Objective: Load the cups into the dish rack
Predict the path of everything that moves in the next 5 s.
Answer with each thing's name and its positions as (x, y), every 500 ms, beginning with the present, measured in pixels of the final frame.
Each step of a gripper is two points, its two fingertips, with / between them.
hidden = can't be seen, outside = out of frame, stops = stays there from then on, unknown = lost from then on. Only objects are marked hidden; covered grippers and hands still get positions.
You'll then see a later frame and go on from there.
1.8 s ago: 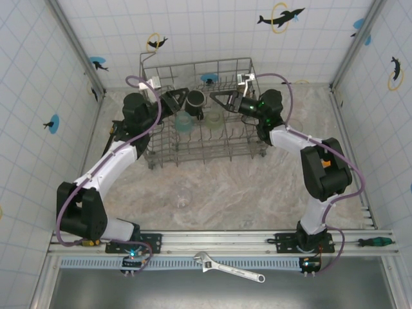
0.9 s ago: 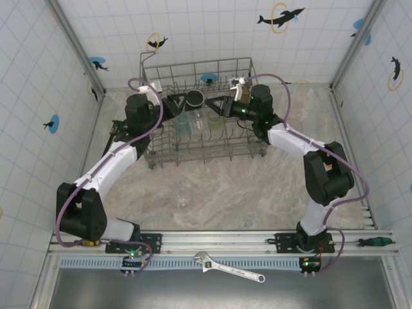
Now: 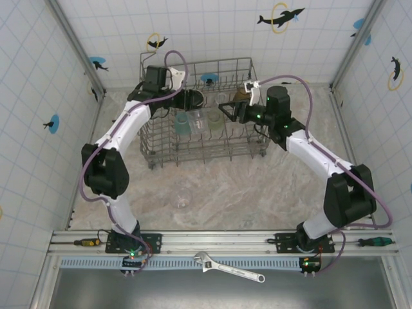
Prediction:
clear plastic cup: (197, 121) (197, 121) (197, 121) (198, 121) (199, 113) (202, 108) (205, 104) (206, 100) (206, 100) (203, 102) (192, 107)
robot's left gripper: (190, 98)/(203, 100) (196, 106)/(205, 109) (197, 111)/(204, 114) (200, 116)/(201, 116) (201, 114)/(202, 114) (200, 106)/(201, 106) (203, 101)/(203, 101) (204, 97)/(204, 97) (204, 99)/(204, 99) (202, 99)/(203, 98) (164, 88)/(176, 83)
robot's right gripper: (220, 105)/(229, 103) (229, 114)/(240, 112) (230, 115)/(241, 113) (232, 116)/(243, 114) (232, 115)/(244, 114) (228, 111)/(240, 111) (224, 106)/(230, 108) (216, 97)/(218, 99) (213, 95)/(213, 97) (210, 99)/(211, 101) (195, 102)/(203, 99)

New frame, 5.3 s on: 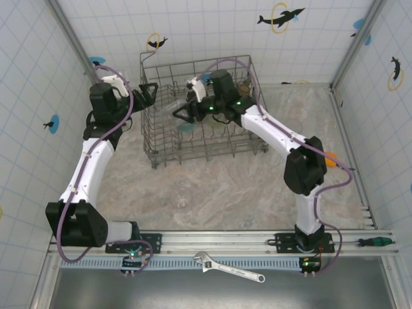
clear plastic cup: (176, 114) (171, 131) (167, 140) (164, 144) (161, 147) stops
robot's left gripper: (140, 92)/(157, 85) (119, 109)/(137, 99) (113, 123)/(130, 112) (113, 124)/(130, 113) (114, 124)/(131, 113) (115, 124)/(132, 113) (115, 124)/(132, 113) (114, 124)/(131, 113) (110, 117)/(127, 105) (111, 113)/(127, 101) (119, 107)/(134, 96)
robot's right gripper: (175, 113)/(183, 105) (171, 135)/(178, 123) (160, 142)/(165, 127) (161, 147)/(164, 133) (160, 148)/(163, 131) (157, 149)/(161, 129) (158, 142)/(166, 121) (214, 95)/(235, 83) (273, 111)/(290, 111) (278, 123)/(289, 124) (279, 125)/(283, 125)

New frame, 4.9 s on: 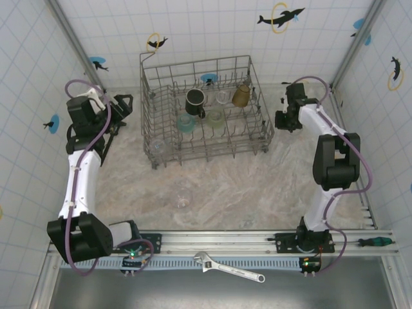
clear plastic cup: (289, 127) (288, 123) (280, 100) (257, 77) (234, 78) (210, 78) (196, 78) (196, 78) (195, 81) (188, 88) (169, 103)
robot's left gripper: (116, 109)/(131, 97) (131, 103)/(146, 92) (133, 96)/(148, 86) (140, 82)/(154, 72) (158, 81)/(168, 71) (176, 81)/(183, 71) (184, 81)/(189, 70) (186, 79)/(189, 71) (190, 83)/(192, 76) (177, 84)/(184, 79) (155, 97)/(169, 97)
robot's right gripper: (278, 125)/(283, 125) (283, 122)/(284, 122) (282, 98)/(283, 98) (258, 71)/(259, 71) (230, 76)/(230, 76) (207, 78)/(207, 78) (205, 74)/(205, 74) (206, 74)/(206, 74) (203, 76)/(203, 77) (211, 82)/(214, 85) (221, 100)/(230, 100)

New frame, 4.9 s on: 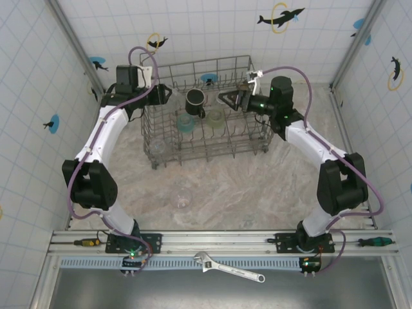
clear plastic cup: (160, 150) (160, 150) (160, 150) (158, 149) (157, 149) (156, 148) (156, 148) (158, 149) (159, 150) (164, 154) (169, 156)
clear plastic cup: (171, 100) (163, 113) (165, 119) (163, 120) (160, 120) (160, 120) (160, 120) (162, 122) (162, 123) (163, 127) (165, 130)
robot's left gripper: (157, 92)/(171, 92) (154, 103)/(167, 109) (160, 108)/(170, 118) (158, 113)/(167, 124) (154, 111)/(164, 121) (153, 110)/(164, 120) (153, 110)/(165, 119) (154, 111)/(169, 126) (156, 110)/(171, 124) (160, 110)/(178, 120) (164, 108)/(183, 115)
robot's right gripper: (220, 95)/(228, 95) (224, 105)/(234, 106) (226, 110)/(238, 110) (226, 112)/(238, 112) (226, 113)/(238, 113) (226, 113)/(237, 113) (227, 112)/(238, 112) (228, 110)/(239, 110) (228, 109)/(239, 110) (229, 109)/(240, 109) (229, 116)/(241, 116)

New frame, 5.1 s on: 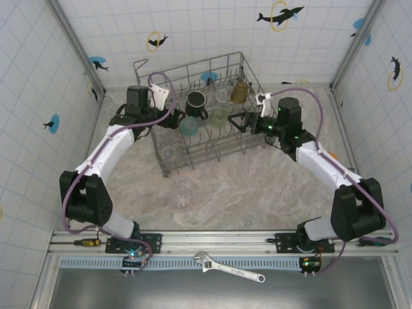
clear plastic cup: (170, 156) (165, 157) (159, 157) (147, 159) (147, 159) (147, 159) (147, 159) hidden hidden hidden (147, 158)
clear plastic cup: (165, 131) (161, 131) (156, 132) (147, 133) stops
gray wire dish rack: (205, 115) (203, 116) (200, 119) (193, 122) stops
black mug: (196, 105) (194, 106) (192, 108) (185, 112) stops
teal cup: (190, 126) (187, 128) (183, 130) (176, 133) stops
pale green cup: (218, 118) (216, 120) (213, 123) (206, 129) stops
small clear glass: (222, 97) (221, 99) (219, 102) (213, 108) stops
amber cup: (240, 93) (239, 95) (238, 99) (234, 106) stops
robot's left gripper: (165, 107)/(184, 114) (167, 102)/(185, 105) (147, 88)/(160, 80) (145, 83)/(156, 75) (148, 80)/(162, 73) (140, 100)/(159, 95) (150, 132)/(169, 128) (162, 152)/(181, 152) (164, 177)/(179, 180) (165, 190)/(176, 192) (171, 189)/(178, 190)
robot's right gripper: (229, 118)/(241, 117) (228, 120)/(241, 120) (226, 124)/(239, 123) (226, 124)/(238, 123) (228, 124)/(242, 124) (230, 123)/(246, 123) (235, 121)/(252, 121) (236, 122)/(253, 123) (236, 124)/(253, 125) (238, 127)/(255, 128) (238, 127)/(256, 128)

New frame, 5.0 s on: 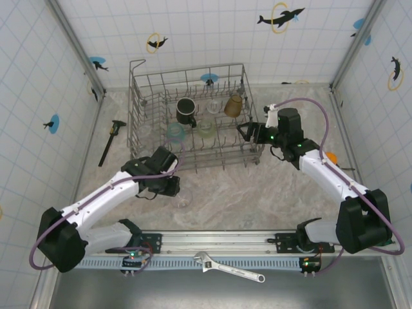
clear plastic cup: (182, 197) (185, 192) (188, 183) (192, 174) (196, 164) (201, 143) (198, 117) (195, 100) (199, 94) (203, 89) (203, 87)
robot's left gripper: (171, 189)/(178, 190) (176, 187)/(179, 188) (178, 187)/(178, 187) (179, 186)/(179, 186) (183, 161)/(184, 161) (190, 141)/(190, 141) (181, 114)/(181, 114) (181, 97)/(181, 97) (188, 92)/(188, 92) (190, 92)/(190, 91) (191, 90)/(191, 90)
robot's right gripper: (238, 127)/(256, 128) (239, 126)/(257, 128) (241, 126)/(258, 128) (243, 124)/(260, 126) (244, 124)/(261, 126) (243, 124)/(260, 126) (243, 118)/(259, 119) (233, 110)/(246, 112) (219, 93)/(224, 97) (214, 83)/(213, 88) (210, 82)/(208, 88)

